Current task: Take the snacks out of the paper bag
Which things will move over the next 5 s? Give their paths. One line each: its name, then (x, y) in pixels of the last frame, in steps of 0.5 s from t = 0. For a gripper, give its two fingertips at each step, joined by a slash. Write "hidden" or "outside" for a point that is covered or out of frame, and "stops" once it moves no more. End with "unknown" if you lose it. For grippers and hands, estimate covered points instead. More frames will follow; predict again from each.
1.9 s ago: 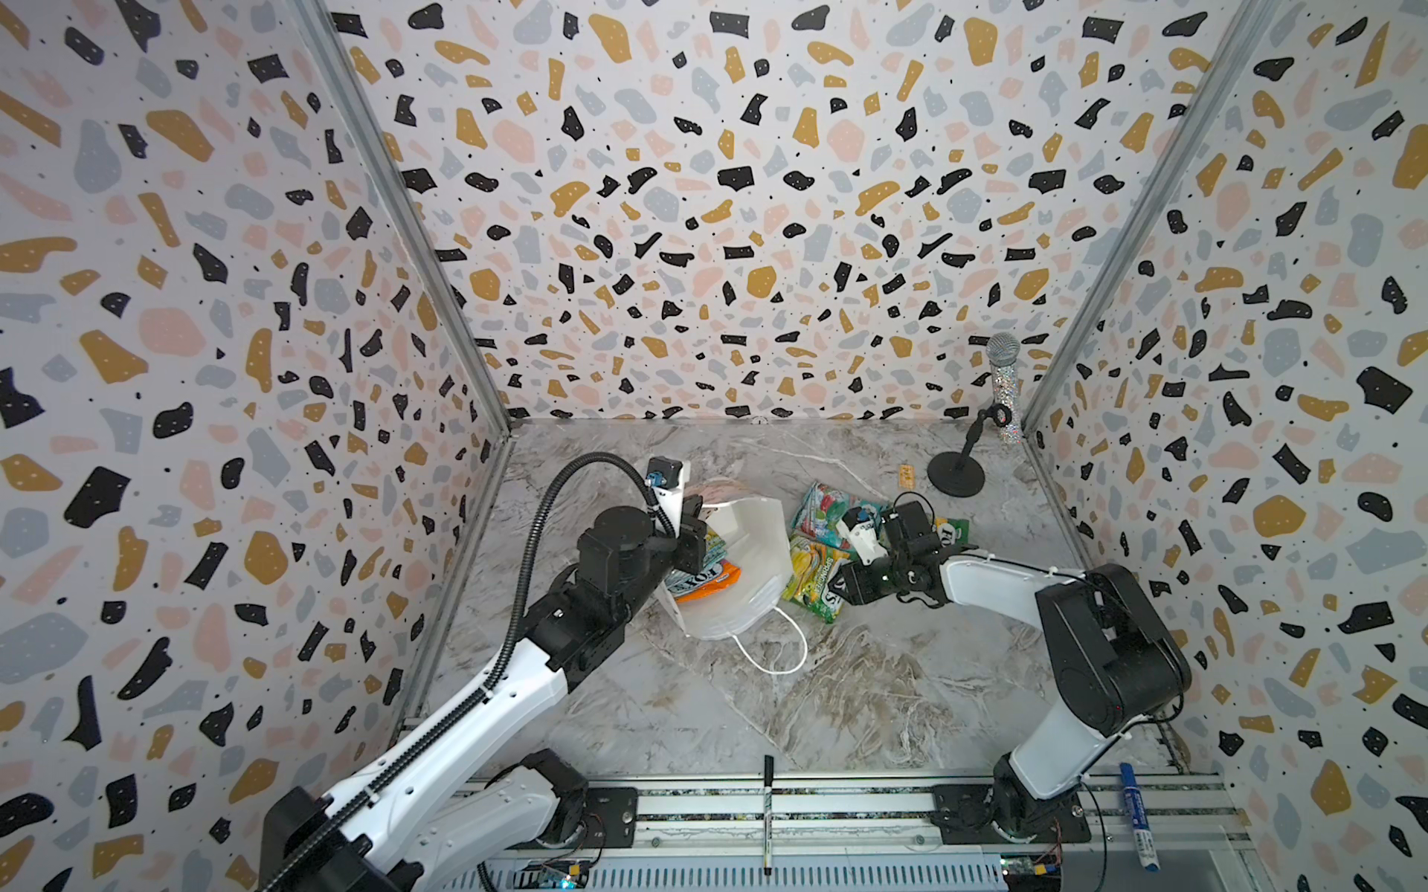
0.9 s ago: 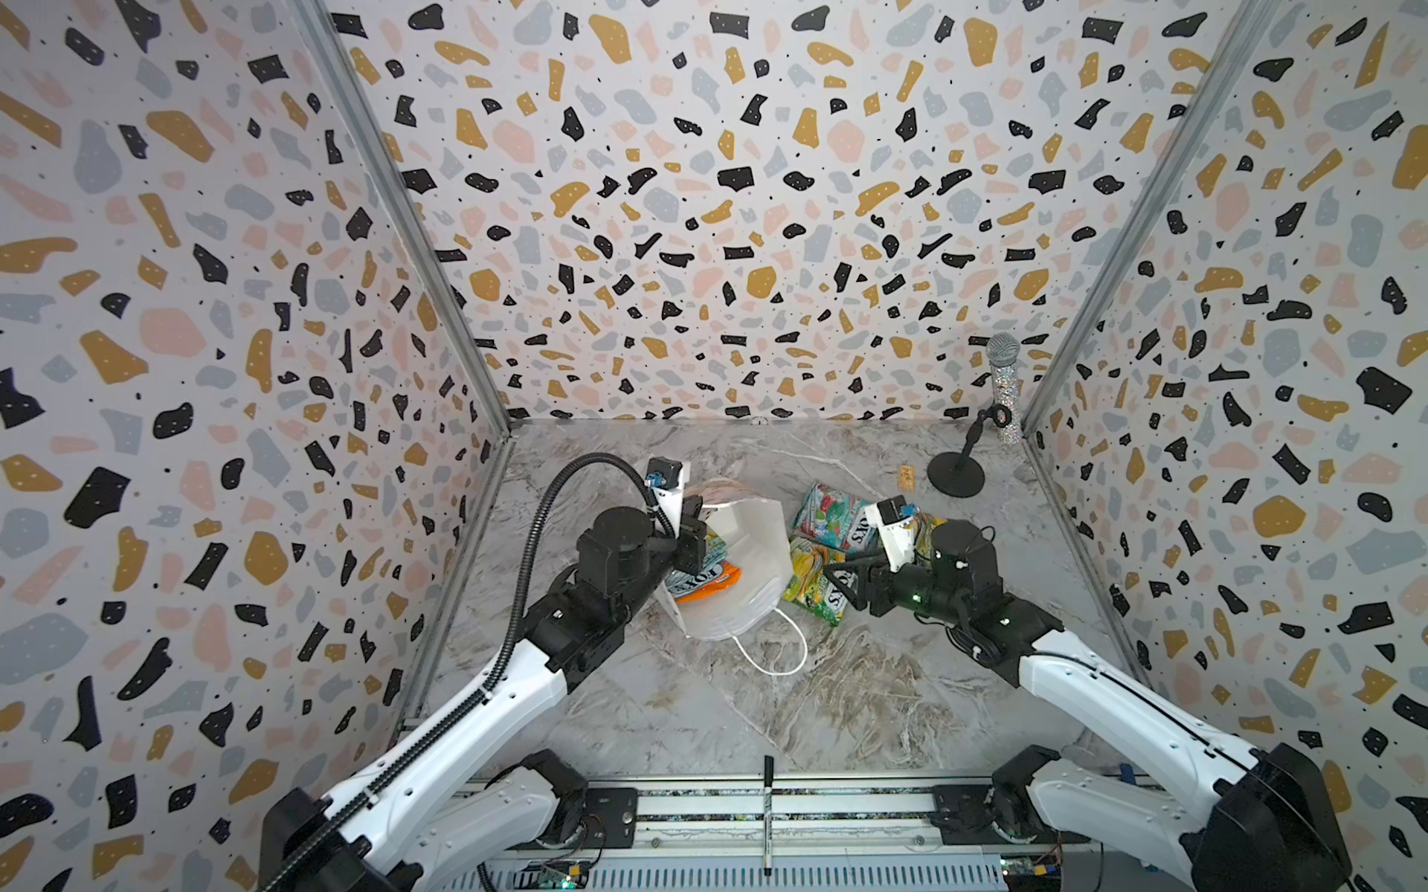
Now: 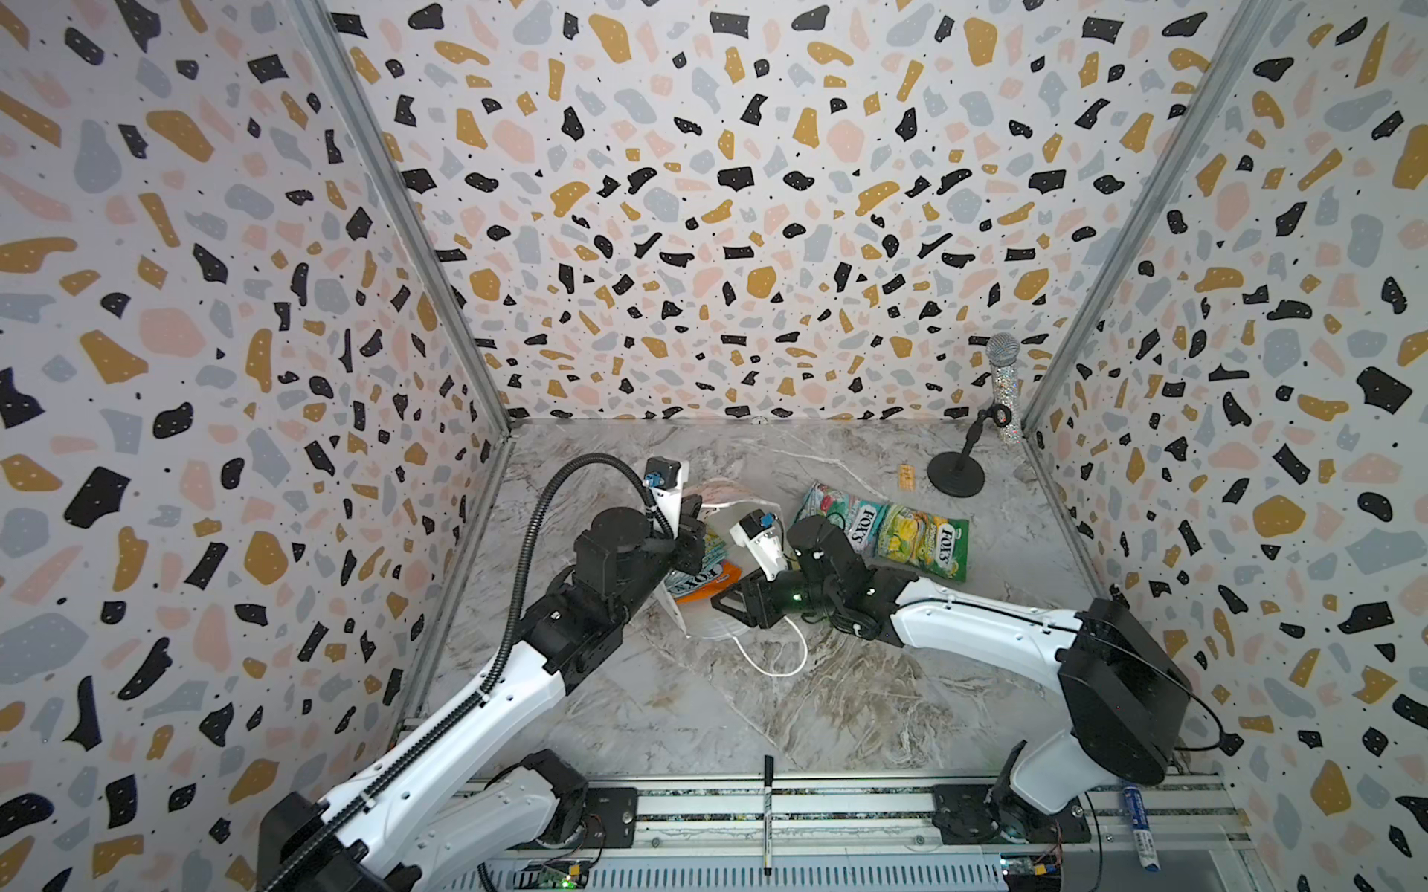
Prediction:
yellow-green candy packet: (698, 551) (698, 551) (698, 551) (698, 551) (698, 551) (698, 551) (699, 553) (702, 561) (714, 563) (743, 555) (802, 542)
robot's right gripper: (712, 602)/(725, 594) (695, 585)/(708, 584) (690, 574)/(702, 576) (688, 567)/(700, 571) (687, 564)/(699, 569) (684, 556)/(691, 560) (688, 558)/(689, 558) (698, 563)/(699, 563) (716, 551)/(717, 551) (737, 557)/(738, 557) (794, 536)/(795, 536)

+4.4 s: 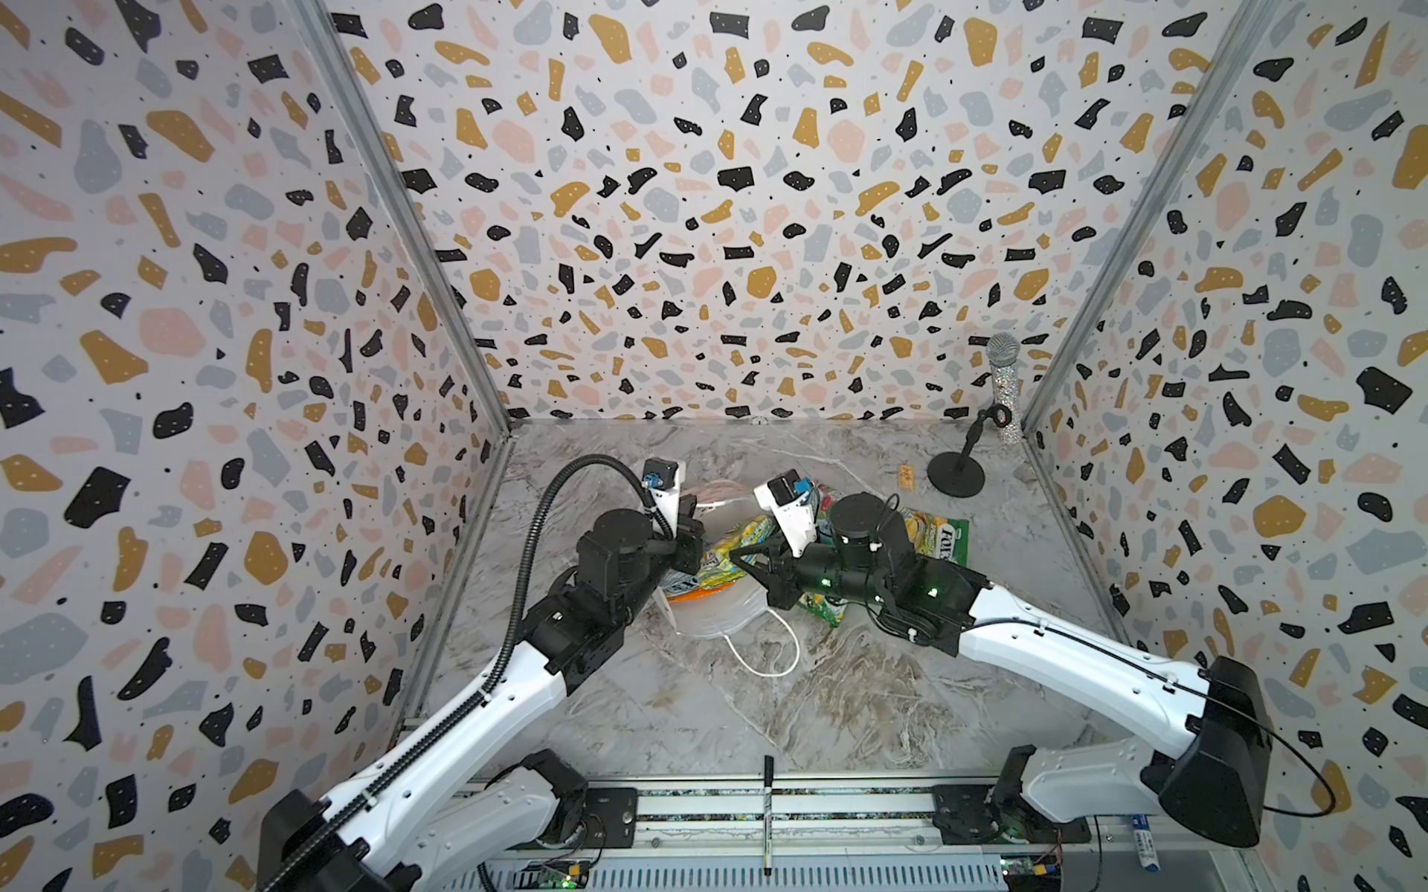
yellow-green candy packet: (734, 557) (781, 545) (883, 530) (901, 553) (886, 573) (886, 584) (890, 589) (908, 620) stops
robot's right gripper: (731, 555)/(732, 554) (779, 543)/(780, 542) (876, 516)/(877, 515) (901, 568)/(902, 567) (875, 586)/(876, 586) (885, 597)/(886, 597) (912, 593)/(926, 594) (942, 577)/(976, 581) (858, 566)/(882, 562) (758, 600)/(775, 591) (692, 600)/(712, 593)

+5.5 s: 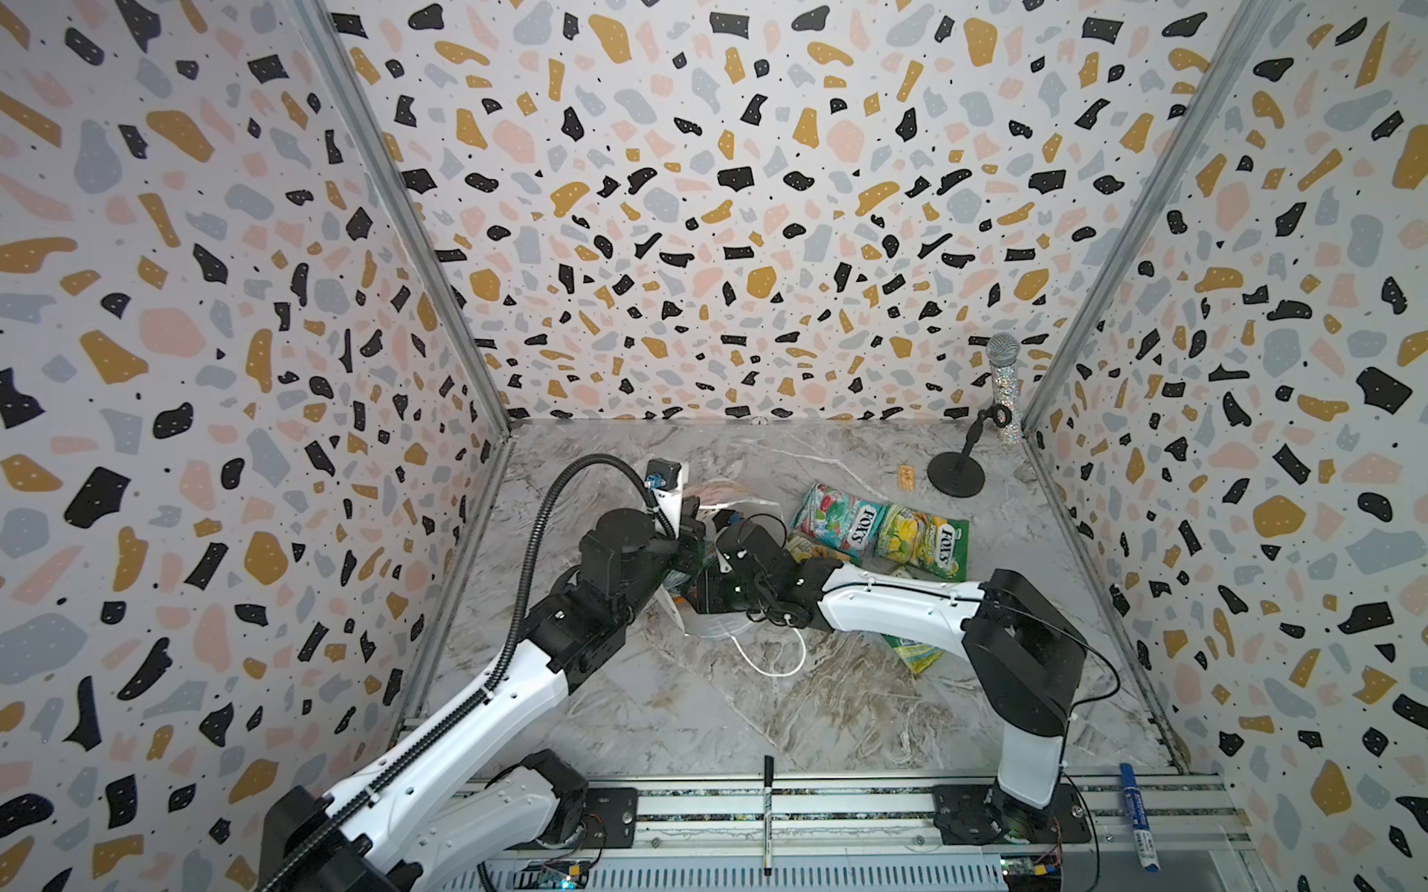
teal candy packet: (694, 569) (694, 569) (694, 569) (692, 571) (690, 571) (694, 571) (708, 570) (737, 551) (803, 549) (837, 581) (833, 621)
robot's right gripper: (681, 591)/(704, 590) (688, 577)/(711, 579) (687, 563)/(707, 567) (690, 565)/(692, 565) (693, 563)/(694, 563) (701, 556)/(702, 556) (717, 545)/(717, 545) (744, 530)/(745, 529) (816, 521)/(817, 520) (861, 574)/(862, 574) (851, 640)/(852, 640)

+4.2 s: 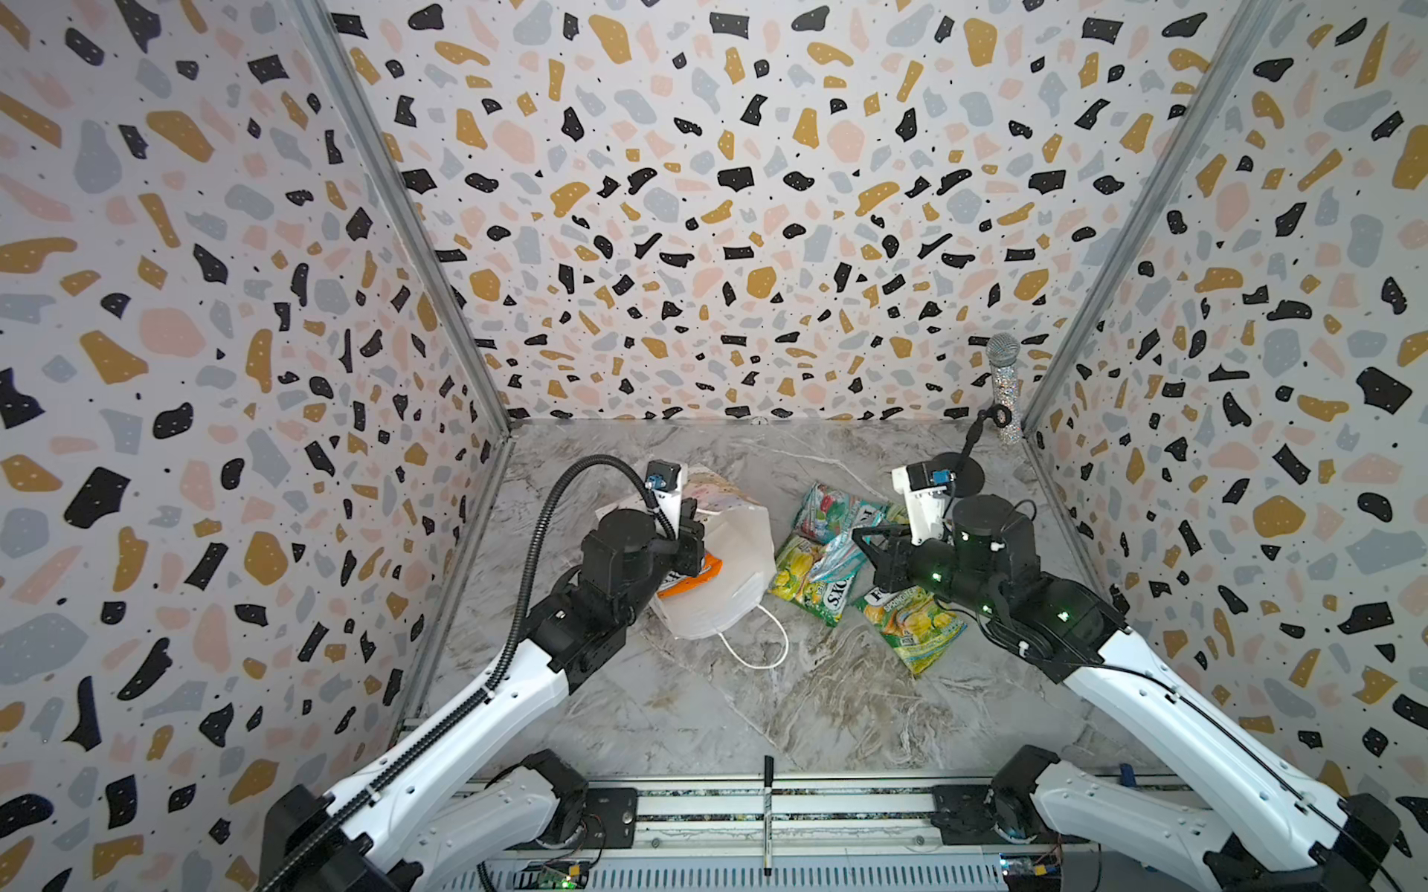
teal candy packet: (839, 557) (835, 597) (832, 636) (828, 676) (839, 686) stops
robot's right gripper: (852, 535)/(853, 534) (857, 607)/(858, 607) (845, 650)/(846, 650) (851, 661)/(852, 661) (870, 672)/(889, 673) (876, 652)/(906, 655) (794, 648)/(813, 645) (715, 625)/(732, 621) (676, 606)/(698, 603) (678, 596)/(705, 595) (685, 577)/(712, 581)

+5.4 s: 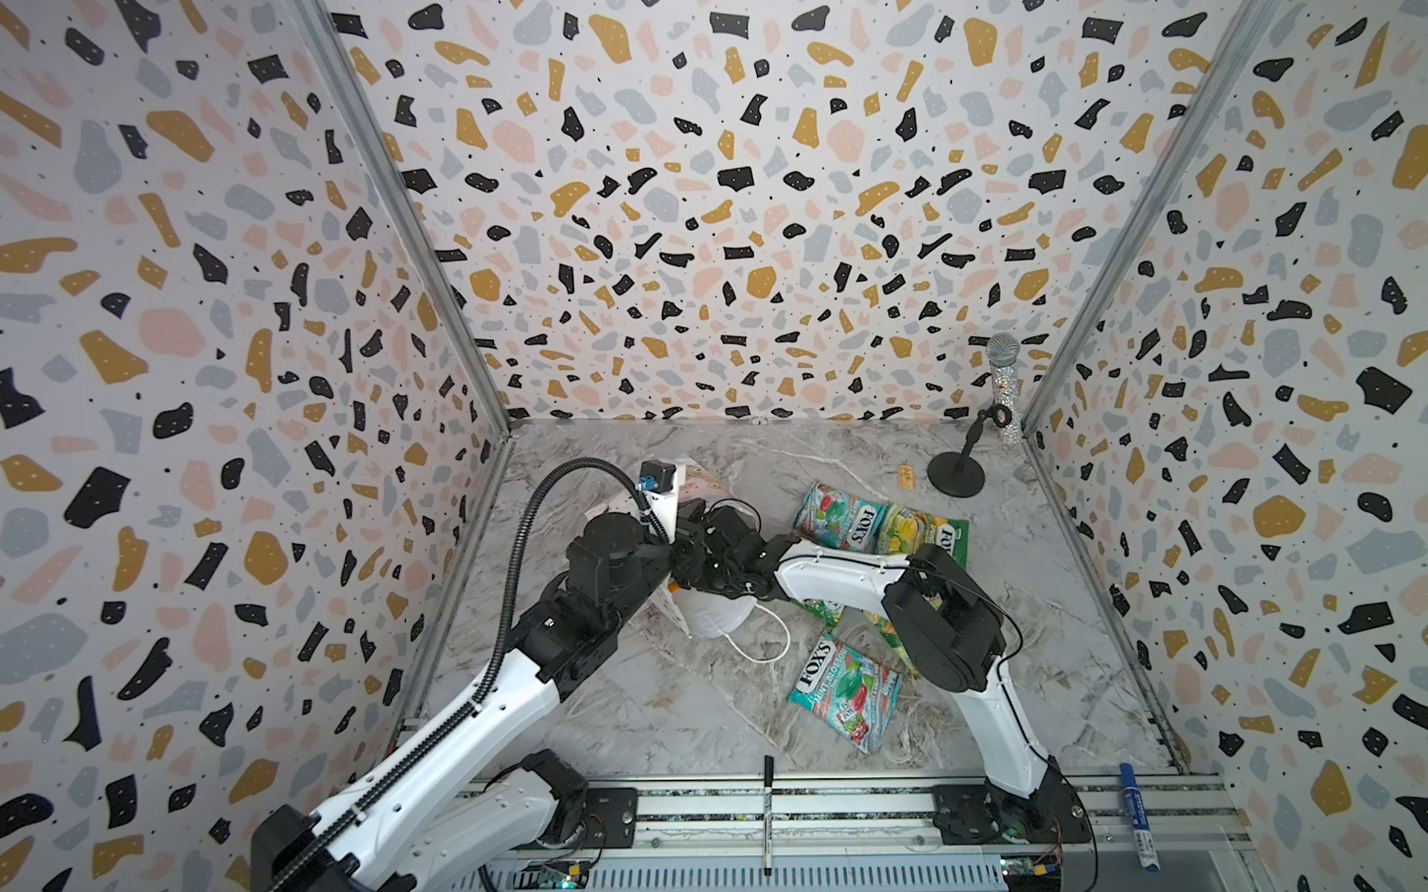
white printed paper bag: (689, 551) (687, 549) (682, 542) (677, 542) (667, 541) (652, 547) (643, 551) (637, 556) stops
orange candy packet: (685, 571) (681, 569) (678, 560) (679, 559) (689, 552) (704, 538) (748, 526) (803, 560) (777, 616) (754, 631) (747, 638)
robot's left gripper: (705, 505)/(706, 505) (705, 505)/(706, 505) (691, 500)/(692, 500) (677, 499)/(678, 499) (671, 498)/(672, 498) (662, 497)/(663, 497) (650, 494)/(651, 494) (639, 492)/(640, 492) stops
robot's right gripper: (675, 570)/(701, 576) (676, 563)/(688, 567) (674, 558)/(675, 558) (676, 549)/(677, 549) (686, 543)/(687, 542) (702, 534)/(703, 534) (747, 497)/(748, 497) (804, 557)/(805, 557) (779, 608)/(780, 608) (749, 621)/(750, 621) (768, 637)/(768, 637)

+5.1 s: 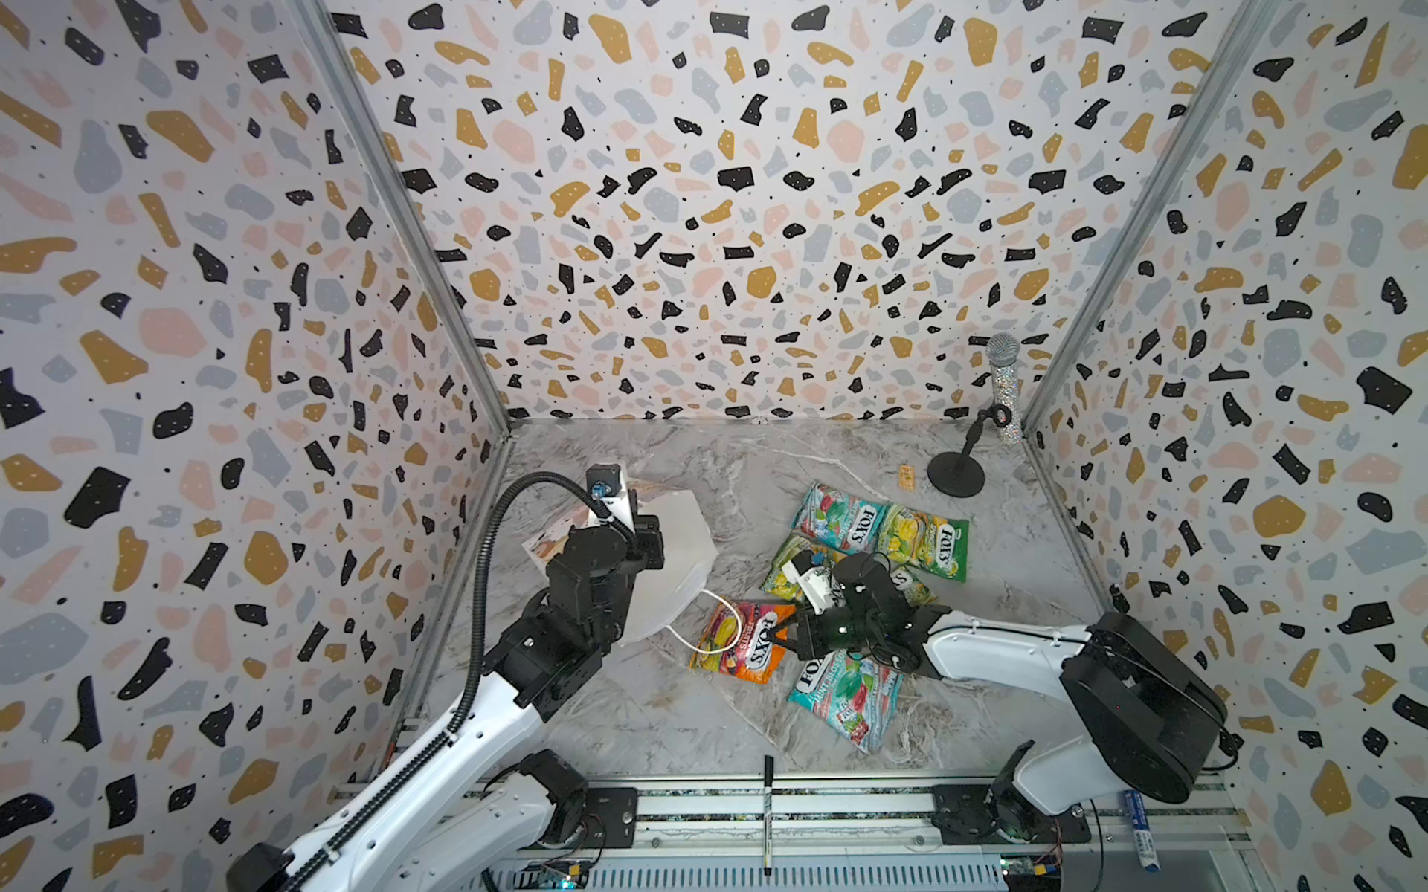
white printed paper bag: (631, 560) (631, 560) (634, 560) (636, 560) (646, 557) (660, 551) (700, 520) (720, 499) (726, 487) stops
robot's left gripper: (634, 494)/(635, 494) (633, 494)/(635, 494) (634, 494)/(636, 494) (643, 495)/(644, 495) (647, 494)/(648, 494) (663, 491)/(665, 491) (719, 469)/(720, 469) (735, 449)/(736, 450) (721, 427)/(727, 427) (695, 403)/(740, 405) (656, 381)/(715, 386)
robot's right gripper: (769, 636)/(769, 635) (771, 640)/(785, 636) (783, 639)/(809, 632) (761, 629)/(780, 620) (730, 623)/(738, 620) (748, 595)/(749, 595) (798, 551)/(799, 551) (805, 503)/(805, 503) (782, 465)/(789, 467) (773, 429)/(794, 436) (800, 405)/(824, 413)

